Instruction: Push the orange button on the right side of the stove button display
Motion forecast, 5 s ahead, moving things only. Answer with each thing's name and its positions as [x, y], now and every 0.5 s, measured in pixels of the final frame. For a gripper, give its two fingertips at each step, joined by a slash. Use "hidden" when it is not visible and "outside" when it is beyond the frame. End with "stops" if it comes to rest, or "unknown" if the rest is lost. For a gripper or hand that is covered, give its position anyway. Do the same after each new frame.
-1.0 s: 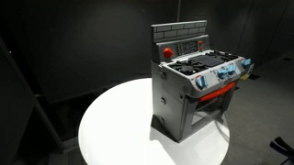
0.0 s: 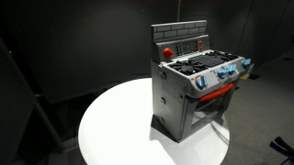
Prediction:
black robot gripper: outside [267, 37]/[274, 33] [244, 37]/[253, 33] [225, 38]/[234, 35] [213, 41]/[225, 38] [207, 42]/[220, 39] [204, 43]/[217, 40] [202, 43]/[215, 40] [202, 44]/[215, 41] [206, 44]/[218, 41] [227, 44]/[238, 41]

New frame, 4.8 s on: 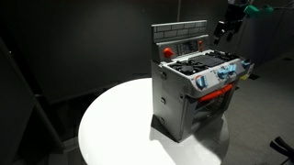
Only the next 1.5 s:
black robot gripper: [216, 43]/[228, 40] [243, 45]/[253, 42] [270, 42]/[279, 39] [277, 37]/[287, 35]

